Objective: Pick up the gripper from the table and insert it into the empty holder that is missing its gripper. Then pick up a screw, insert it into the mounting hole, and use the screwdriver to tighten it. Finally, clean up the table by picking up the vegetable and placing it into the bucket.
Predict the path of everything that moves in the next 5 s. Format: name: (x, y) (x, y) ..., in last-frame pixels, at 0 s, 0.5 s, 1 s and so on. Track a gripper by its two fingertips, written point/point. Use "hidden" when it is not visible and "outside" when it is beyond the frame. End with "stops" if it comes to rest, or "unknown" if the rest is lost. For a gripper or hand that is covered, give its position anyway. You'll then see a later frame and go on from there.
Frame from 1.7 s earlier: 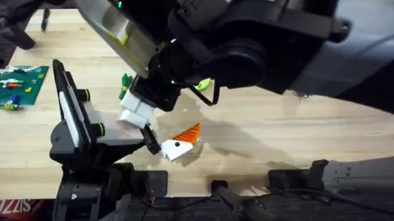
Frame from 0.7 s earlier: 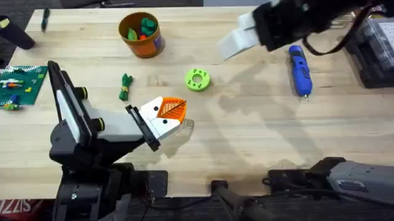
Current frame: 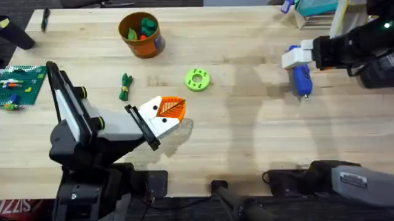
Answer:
blue electric screwdriver: (300, 72) (300, 72) (300, 72) (300, 72) (302, 72) (302, 75) (308, 65) (303, 68) (288, 66) (243, 37) (193, 33)
right gripper: (284, 68)/(321, 69) (285, 63)/(315, 63) (283, 63)/(311, 62) (282, 64)/(309, 64) (289, 64)/(307, 63) (292, 66)/(307, 67) (297, 53)/(316, 53) (292, 54)/(311, 51) (277, 55)/(296, 46) (230, 30)/(252, 8) (179, 26)/(199, 0)

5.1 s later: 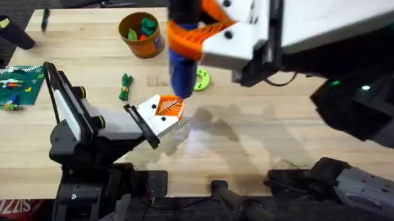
blue electric screwdriver: (183, 34) (155, 44) (136, 47) (132, 49) (131, 50) (130, 47) (121, 12) (203, 27) (234, 37) (240, 39) (240, 37)
right gripper: (168, 26)/(188, 0) (139, 48)/(155, 14) (117, 48)/(135, 11) (114, 48)/(129, 13) (113, 48)/(127, 15) (112, 46)/(126, 13) (103, 0)/(119, 0) (189, 26)/(199, 10) (230, 44)/(230, 30) (236, 53)/(233, 34) (237, 66)/(241, 28)

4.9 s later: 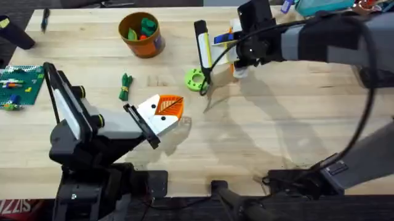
green toy vegetable bundle: (126, 87) (126, 87) (126, 87) (126, 87) (126, 87) (126, 87) (126, 87) (126, 87) (126, 90) (116, 53) (121, 8)
left gripper: (183, 97)/(184, 98) (153, 80)/(173, 84) (123, 64)/(163, 70) (94, 64)/(135, 68) (112, 69)/(147, 71) (111, 83)/(141, 83) (113, 92)/(142, 93) (116, 93)/(138, 93) (124, 93)/(129, 93) (114, 55)/(120, 57) (119, 8)/(126, 9)
right gripper: (233, 70)/(231, 29) (255, 49)/(280, 20) (277, 28)/(329, 10) (275, 66)/(326, 61) stops

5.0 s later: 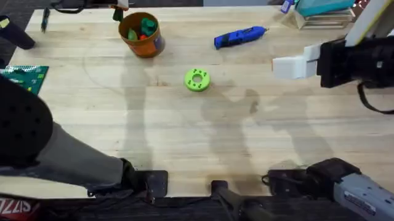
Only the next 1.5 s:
green toy vegetable bundle: (121, 8) (127, 17) (133, 26) (137, 31)
left gripper: (119, 8)/(126, 9) (118, 18)/(134, 17) (117, 28)/(143, 25) (117, 34)/(148, 29)

